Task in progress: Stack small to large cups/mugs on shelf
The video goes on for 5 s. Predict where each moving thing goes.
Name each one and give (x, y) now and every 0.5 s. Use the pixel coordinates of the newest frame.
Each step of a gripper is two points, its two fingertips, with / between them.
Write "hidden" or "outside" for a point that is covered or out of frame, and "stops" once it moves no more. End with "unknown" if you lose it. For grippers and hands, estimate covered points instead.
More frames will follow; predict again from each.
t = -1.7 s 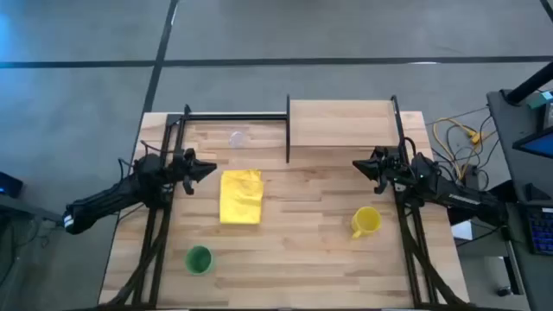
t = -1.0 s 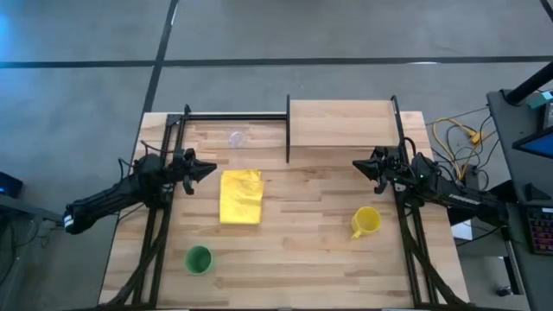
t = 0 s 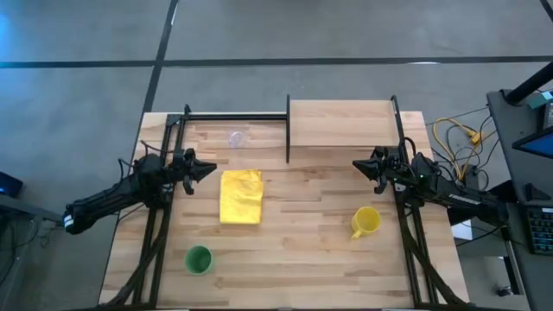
robot's left gripper: (218, 167)/(218, 168) (218, 167)/(218, 168) (218, 167)/(218, 168) (217, 165)/(217, 166) (203, 148)/(203, 149) (195, 127)/(195, 129) (206, 131)/(206, 132) (197, 131)/(197, 132) (194, 138)/(195, 139) (196, 163)/(196, 164) (197, 181)/(197, 182)
robot's right gripper: (352, 162)/(352, 162) (352, 162)/(352, 162) (352, 162)/(352, 162) (365, 157)/(365, 157) (379, 144)/(379, 144) (374, 100)/(374, 100) (349, 125)/(349, 125) (343, 154)/(344, 154) (335, 164)/(335, 164) (297, 186)/(297, 186) (280, 193)/(280, 193)

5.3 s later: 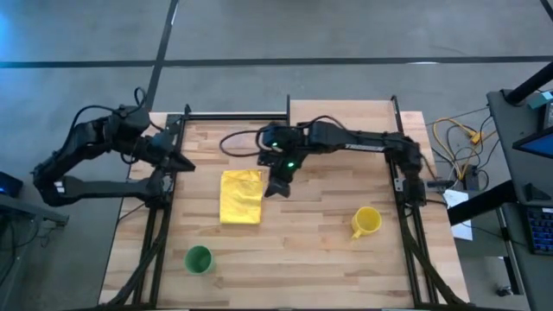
robot's left gripper: (200, 169)/(200, 170) (197, 166)/(197, 167) (196, 165)/(195, 167) (195, 153)/(195, 154) (200, 143)/(200, 144) (204, 141)/(204, 142) (193, 156)/(193, 157) (169, 179)/(169, 180) (173, 199)/(173, 200) (177, 209)/(176, 210) (179, 209)/(178, 210)
robot's right gripper: (265, 198)/(265, 198) (244, 217)/(244, 215) (229, 212)/(229, 207) (223, 229)/(222, 224) (209, 238)/(211, 233) (208, 242)/(210, 236) (203, 243)/(206, 238) (205, 245)/(208, 240) (208, 247)/(211, 242) stops

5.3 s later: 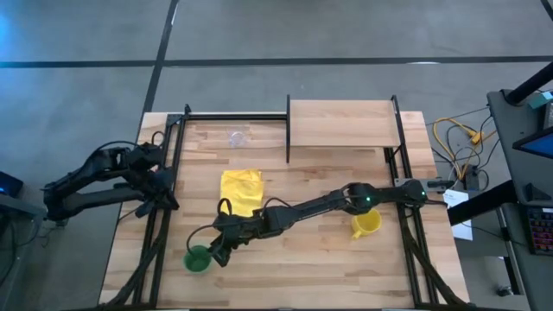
green cup: (198, 259) (197, 259) (192, 263) (188, 267) stops
robot's left gripper: (179, 208)/(179, 209) (179, 208)/(179, 209) (175, 212)/(174, 213) (162, 222)/(161, 222) (188, 190)/(188, 191) (167, 133)/(167, 133) (176, 103)/(176, 103) (227, 107)/(227, 107) (222, 137)/(222, 137) (217, 152)/(217, 152) (230, 141)/(230, 141)
robot's right gripper: (207, 250)/(210, 245) (206, 249)/(209, 245) (202, 249)/(204, 245) (196, 246)/(199, 242) (194, 218)/(195, 213) (208, 217)/(210, 212) (209, 201)/(211, 196) (224, 193)/(227, 189) (248, 182)/(251, 177) (251, 178)/(254, 173) (251, 179)/(255, 174)

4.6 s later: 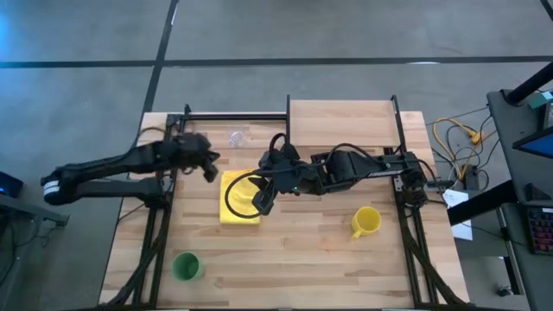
clear plastic cup: (236, 137) (236, 137) (236, 137) (236, 137) (236, 137) (236, 137) (237, 137) (238, 137) (239, 136) (242, 146) (245, 156)
robot's left gripper: (220, 154)/(220, 154) (229, 140)/(229, 140) (233, 139)/(233, 139) (235, 144)/(235, 144) (233, 142)/(233, 142) (234, 139)/(234, 139) (232, 141)/(232, 142) (228, 139)/(232, 141) (235, 139)/(239, 141) (237, 142)/(238, 143) (235, 156)/(235, 156)
robot's right gripper: (251, 178)/(254, 173) (252, 179)/(255, 174) (254, 179)/(257, 174) (254, 180)/(257, 174) (254, 180)/(257, 175) (254, 182)/(257, 177) (254, 182)/(257, 177) (254, 182)/(257, 177) (260, 183)/(263, 178) (260, 183)/(263, 178) (270, 181)/(272, 175)

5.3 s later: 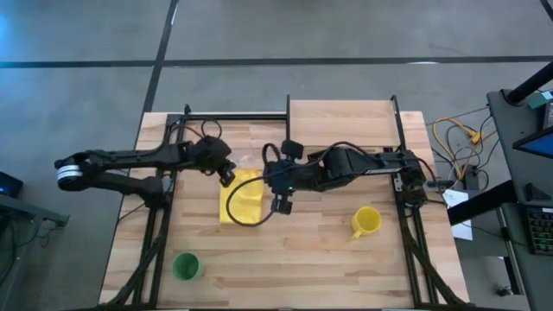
clear plastic cup: (247, 162) (239, 173) (236, 175) (237, 172) (238, 170) (239, 170) (241, 170) (257, 162) hidden (309, 115) (306, 118)
robot's left gripper: (236, 164)/(236, 164) (234, 180)/(234, 181) (234, 181)/(234, 182) (237, 178)/(237, 179) (237, 177)/(237, 178) (238, 175)/(238, 176) (241, 172)/(242, 173) stops
robot's right gripper: (268, 180)/(269, 174) (255, 187)/(255, 181) (247, 189)/(247, 183) (247, 181)/(247, 176) (247, 186)/(247, 180) (247, 181)/(247, 181) (252, 179)/(252, 179) (266, 161)/(266, 161) (294, 125)/(294, 125) (296, 117)/(296, 117) (294, 120)/(294, 120)

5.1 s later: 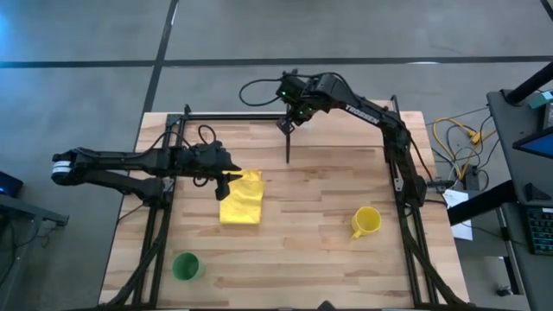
robot's right gripper: (295, 119)/(295, 119) (295, 118)/(295, 118) (294, 118)/(294, 118) (292, 123)/(296, 120) (297, 136)/(301, 133) (307, 172)/(311, 169) (346, 195)/(350, 193) (355, 222)/(359, 222) (359, 225)/(363, 225) (357, 229)/(361, 229) (359, 221)/(363, 220)

